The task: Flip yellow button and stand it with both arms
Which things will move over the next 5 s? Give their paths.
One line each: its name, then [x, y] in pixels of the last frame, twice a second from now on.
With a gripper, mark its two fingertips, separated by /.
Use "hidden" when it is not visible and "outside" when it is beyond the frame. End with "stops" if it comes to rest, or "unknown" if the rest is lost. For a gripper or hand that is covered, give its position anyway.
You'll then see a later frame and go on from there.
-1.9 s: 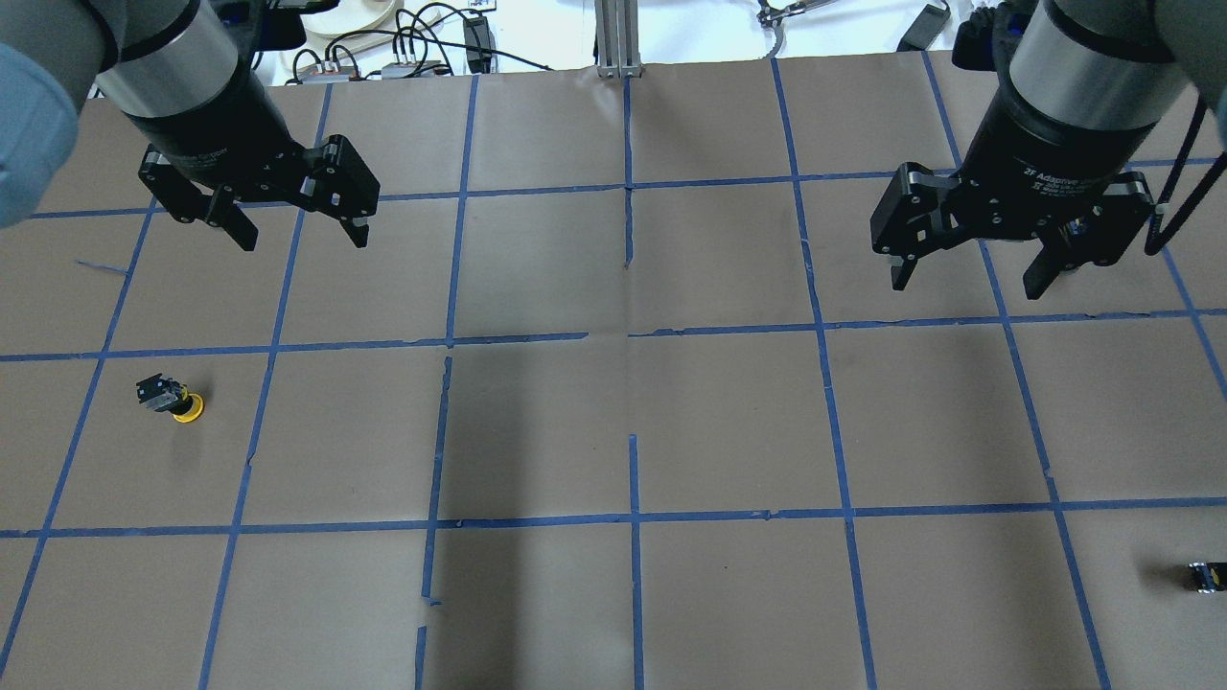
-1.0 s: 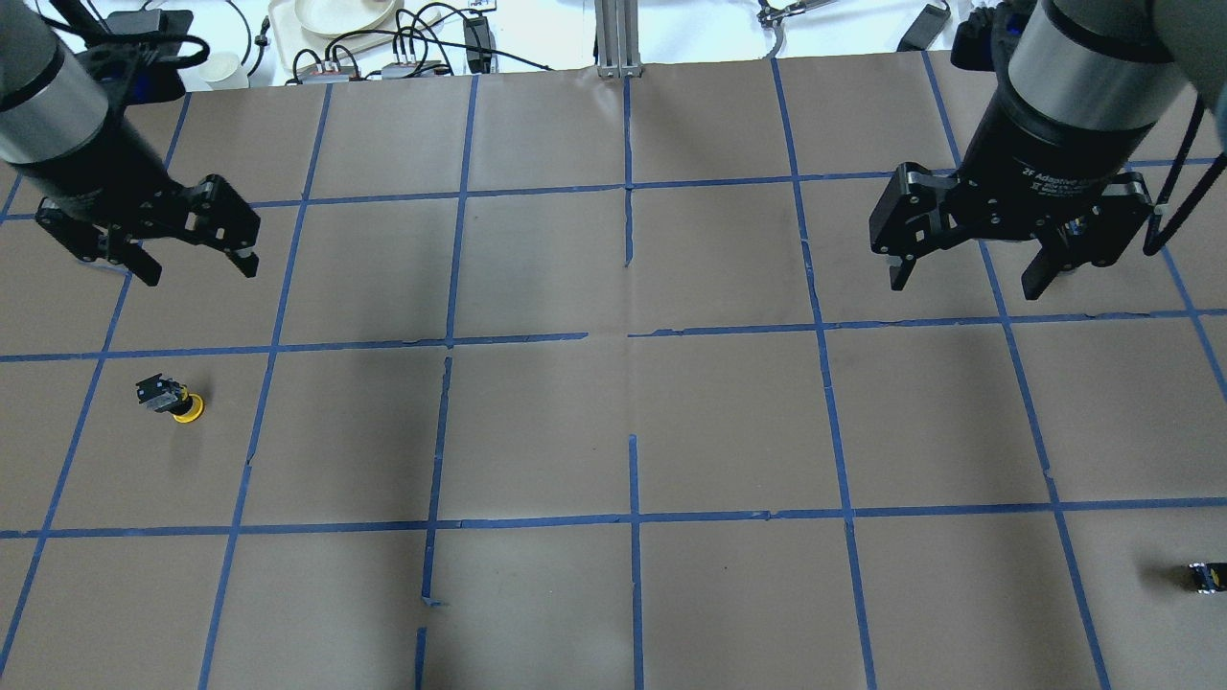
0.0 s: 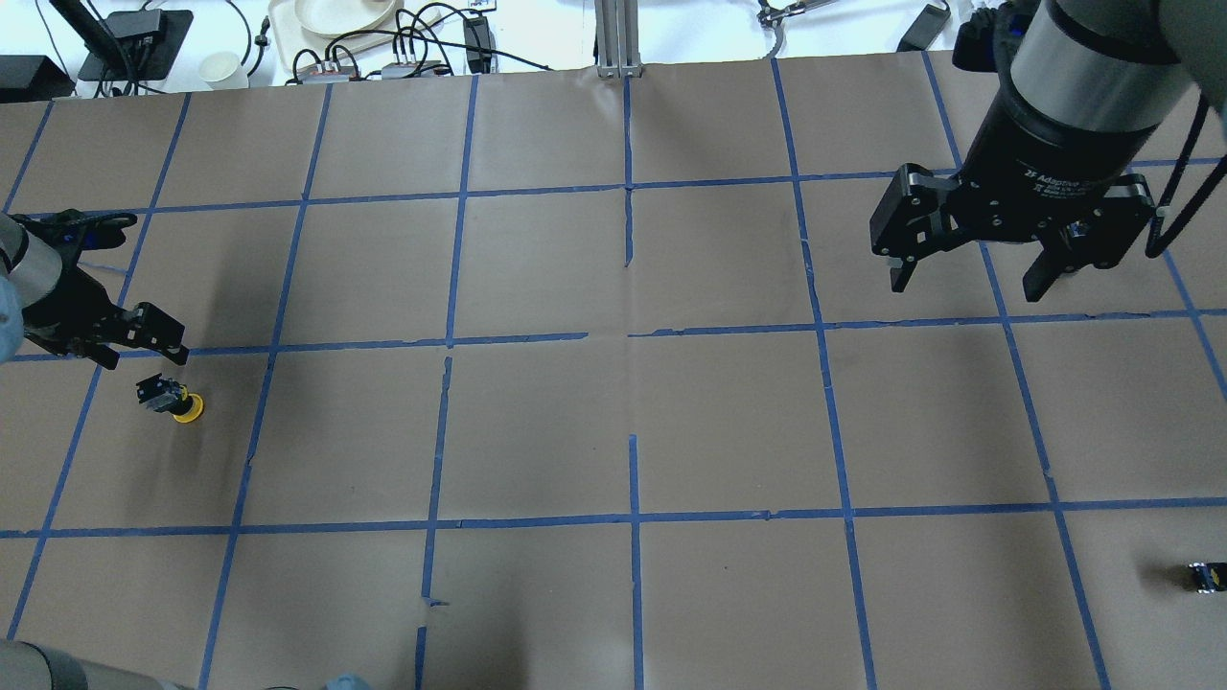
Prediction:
yellow push button: [171, 399] [171, 399] [171, 399] [171, 399] [170, 395] [166, 379] [163, 363] [215, 333] [357, 281] [482, 237] [578, 189]
robot's left gripper: [115, 362]/[180, 357] [126, 381]/[192, 371] [128, 394]/[192, 380] [142, 399]/[187, 389] [139, 395]/[184, 386] [144, 392]/[178, 385] [120, 363]/[151, 357] [189, 327]/[217, 320] [336, 286]/[352, 264] [490, 240]/[503, 208] [569, 172]/[574, 129]
robot's right gripper: [902, 285]/[1025, 292] [902, 285]/[1024, 292] [902, 285]/[1024, 292] [901, 286]/[1023, 293] [898, 290]/[1020, 298] [866, 295]/[984, 308] [858, 293]/[977, 316] [818, 277]/[929, 321] [763, 221]/[853, 301] [749, 137]/[813, 245] [724, 63]/[766, 189]

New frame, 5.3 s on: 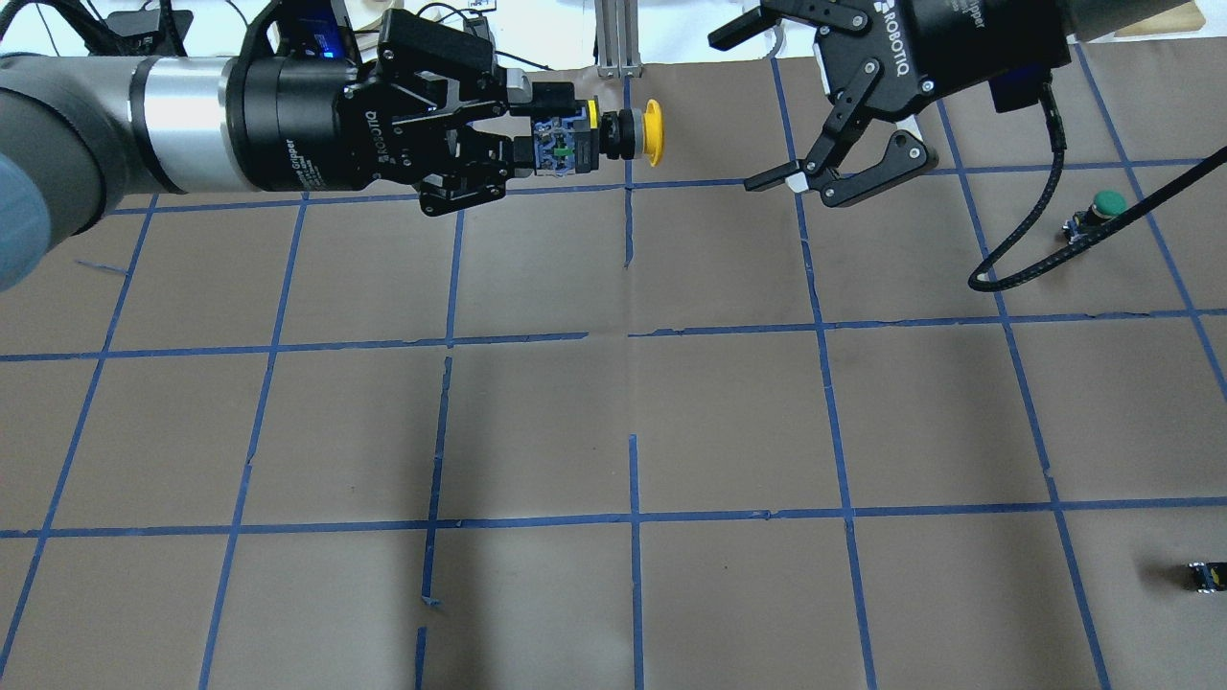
yellow push button: [596, 136] [613, 135] [619, 130] [620, 125] [621, 122] [623, 119] [630, 113] [763, 151] [899, 240] [1015, 306] [1114, 359]
robot's left gripper: [578, 150]/[580, 103] [598, 149]/[601, 101] [600, 142]/[602, 93] [600, 140]/[602, 91] [600, 135]/[602, 85] [600, 134]/[602, 81] [581, 159]/[582, 47] [566, 168]/[587, 57] [519, 201]/[570, 117] [416, 218]/[491, 167] [299, 220]/[392, 199]
robot's right gripper: [711, 55]/[746, 185] [671, 50]/[705, 186] [657, 67]/[691, 201] [645, 101]/[665, 180] [643, 106]/[658, 170] [645, 107]/[659, 167] [652, 103]/[666, 164] [767, 125]/[786, 177] [911, 214]/[941, 251] [1036, 305]/[1074, 326] [1100, 325]/[1135, 320]

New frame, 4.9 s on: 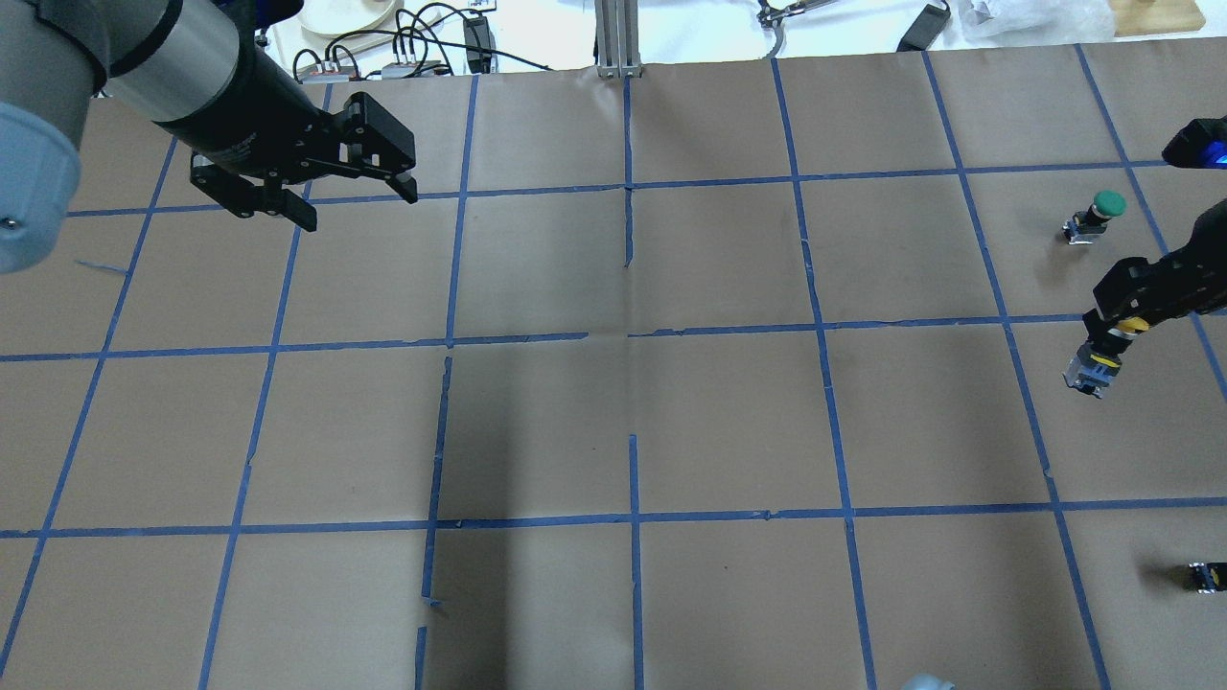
yellow push button: [1104, 357] [1147, 362] [1175, 363] [1177, 356] [1167, 347] [1150, 357] [1142, 370] [1141, 379] stops
robot's left gripper: [322, 221]/[412, 193] [242, 234]/[343, 225] [218, 223]/[326, 216] [242, 219]/[347, 213] [255, 217]/[359, 209] [271, 206]/[374, 195] [290, 200]/[393, 197] stops
robot's right gripper: [1092, 325]/[1129, 324] [1134, 338]/[1160, 318] [1167, 354]/[1180, 325] [1175, 351]/[1181, 321] [1162, 348]/[1162, 316] [1153, 360]/[1151, 328] [1142, 376]/[1138, 344] [1145, 404]/[1136, 350] [1182, 392]/[1180, 325] [1221, 342]/outside [1197, 292]/outside

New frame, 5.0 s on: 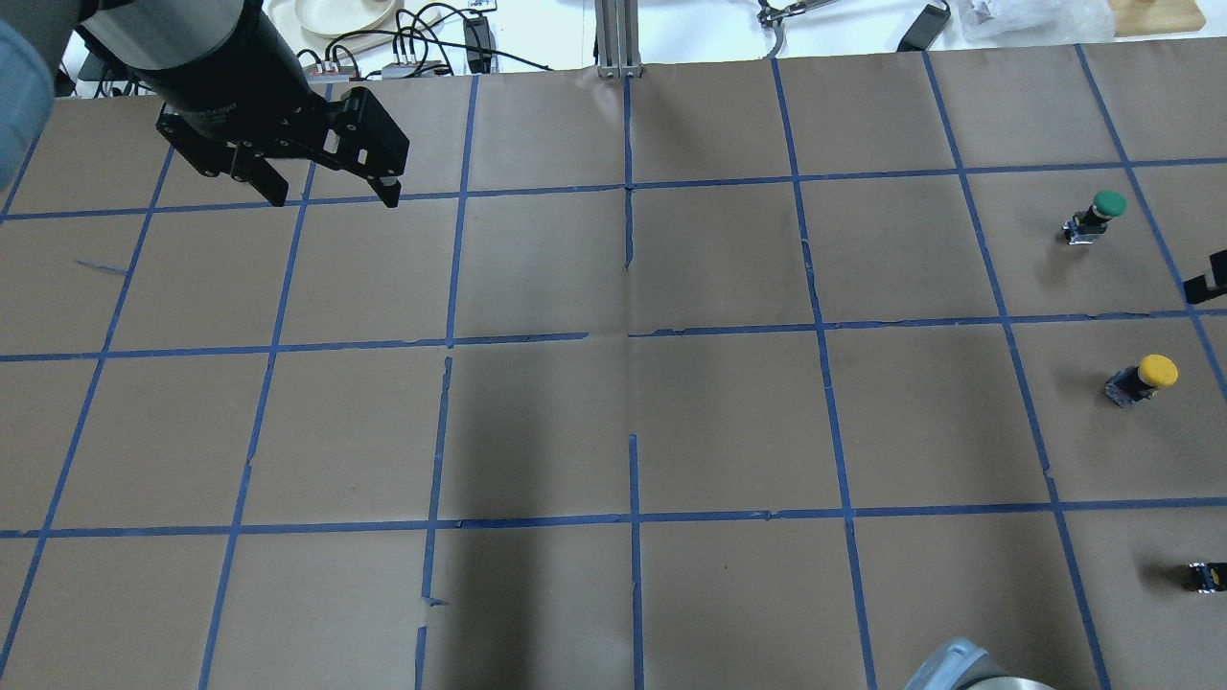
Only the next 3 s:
robot's right gripper: [1192, 289]/outside [1098, 242]/[1196, 278] [991, 211]/[1096, 255] [885, 244]/[995, 280] [877, 274]/[988, 305] stops

